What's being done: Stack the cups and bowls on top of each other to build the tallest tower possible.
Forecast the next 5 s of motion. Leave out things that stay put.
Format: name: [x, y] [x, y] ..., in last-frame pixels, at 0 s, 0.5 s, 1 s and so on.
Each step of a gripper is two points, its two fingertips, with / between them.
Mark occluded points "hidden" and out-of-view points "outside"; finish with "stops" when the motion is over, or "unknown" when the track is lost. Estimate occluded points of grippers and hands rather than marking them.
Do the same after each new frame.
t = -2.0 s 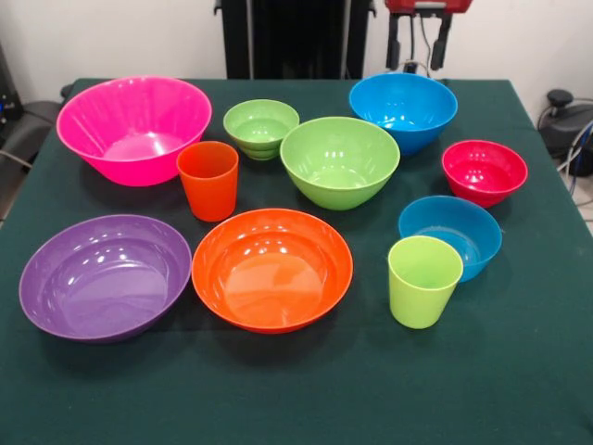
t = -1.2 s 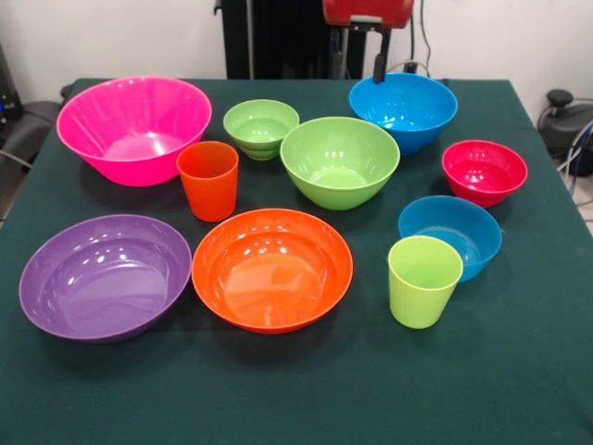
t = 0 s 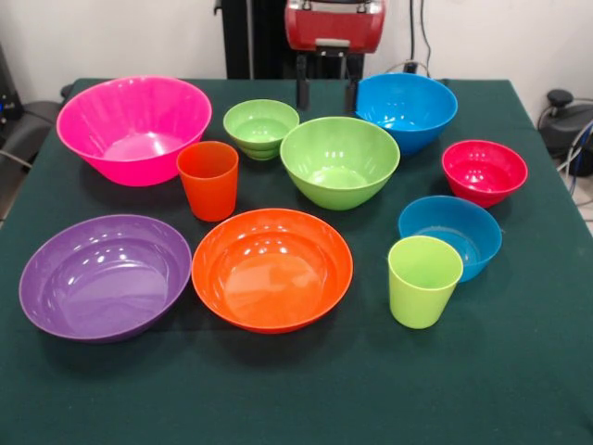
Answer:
gripper: [344, 111]/[309, 109] [326, 135]/[291, 134] [327, 146]/[292, 147] [321, 144]/[286, 145] [322, 155]/[287, 157] [329, 166]/[294, 169] [343, 163]/[307, 166] [395, 141]/[359, 146] [422, 131]/[387, 134] [459, 135]/[424, 134] [502, 153]/[468, 152]

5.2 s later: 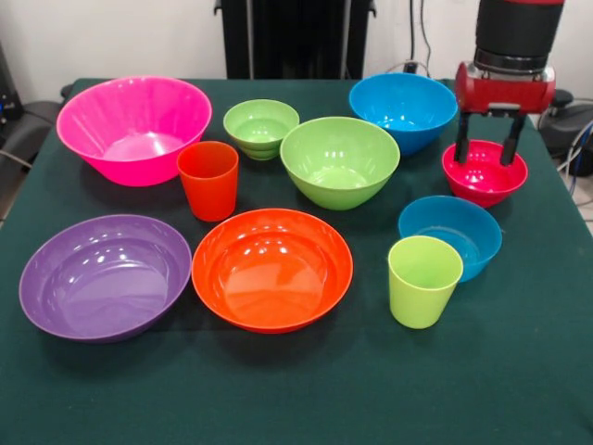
translucent blue bowl: [450, 239] [450, 239] [453, 238] [470, 235] [487, 242] [483, 263] [469, 277] [465, 294] [477, 301] [478, 296] [473, 296]
light green cup: [423, 281] [423, 281] [423, 281] [423, 281] [423, 281] [418, 283] [392, 295] [379, 301] stops
gripper: [504, 158]/[470, 157] [508, 192]/[473, 190] [532, 224]/[495, 221] [544, 240]/[509, 237] [534, 241]/[502, 236] [520, 241]/[487, 234] [507, 245]/[471, 236] [514, 271]/[475, 262] [530, 292]/[492, 285] stops

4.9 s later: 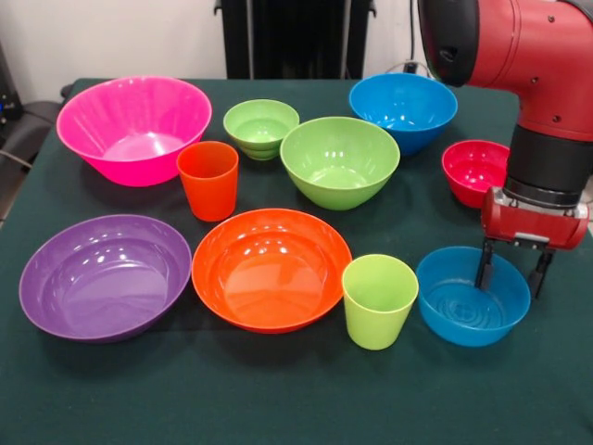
gripper: [529, 296]/[492, 289] [529, 296]/[493, 289] [530, 296]/[493, 289] [533, 295]/[496, 288] [560, 262]/[520, 254] [581, 234]/[537, 226] [530, 252]/[482, 241] [490, 286]/[439, 272] [479, 297]/[431, 284] [474, 297]/[427, 285] [472, 298]/[425, 286]

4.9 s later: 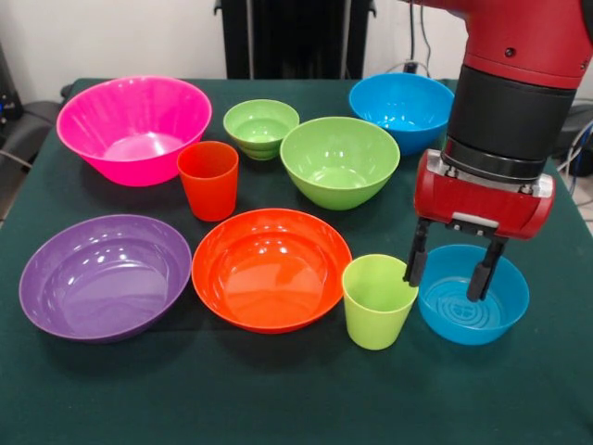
light green cup: [379, 301] [379, 301] [379, 301] [379, 301] [379, 301] [370, 299] [377, 297] [374, 288] [368, 282] [366, 240] [366, 174]
shallow orange bowl: [272, 270] [272, 270] [272, 270] [272, 270] [272, 270] [267, 265] [267, 265] [267, 265] [266, 264] [263, 258] [263, 258]
gripper: [471, 298]/[425, 286] [472, 306]/[426, 295] [463, 304]/[418, 294] [448, 300]/[405, 290] [420, 312]/[379, 302] [402, 325]/[363, 316] [416, 329]/[378, 320] [404, 322]/[404, 322] [401, 303]/[401, 303] [398, 257]/[398, 257] [397, 189]/[397, 189]

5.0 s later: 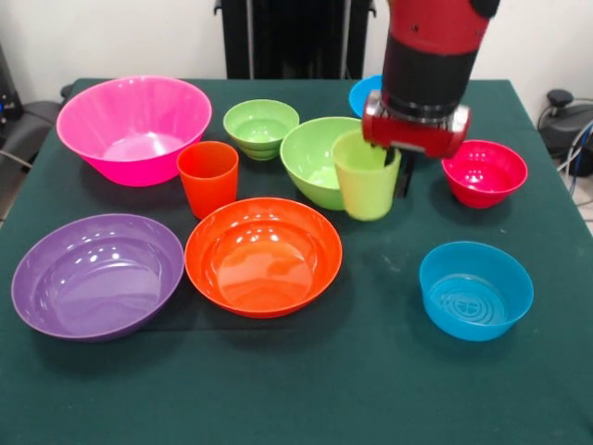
light green cup: [366, 174] [367, 119] [351, 100] [348, 117] [338, 141] [335, 143] [335, 143] [346, 146] stops
gripper: [396, 200]/[396, 200] [396, 141]/[396, 141] [377, 119]/[377, 119] [373, 132]/[373, 132] [371, 143]/[345, 135] [361, 132]/[333, 124] [353, 106]/[324, 95] [349, 97]/[319, 87] [342, 121]/[311, 110] [315, 147]/[283, 136] [292, 157]/[259, 145]

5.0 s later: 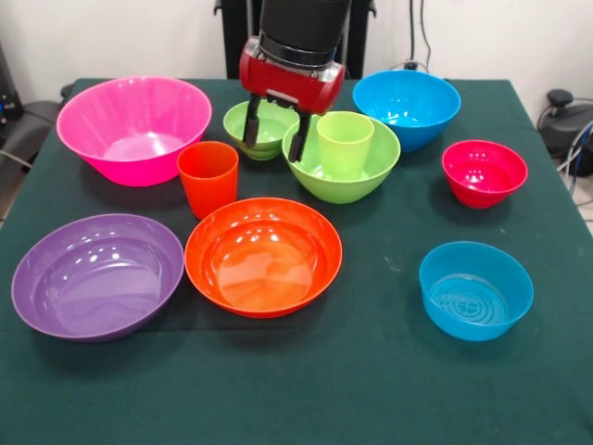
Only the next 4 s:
gripper: [292, 157]/[259, 145] [296, 167]/[262, 156] [318, 175]/[282, 164] [378, 181]/[341, 172] [492, 172]/[455, 163] [532, 168]/[495, 158] [531, 171]/[496, 160] [548, 176]/[514, 166] [555, 179]/[521, 168]

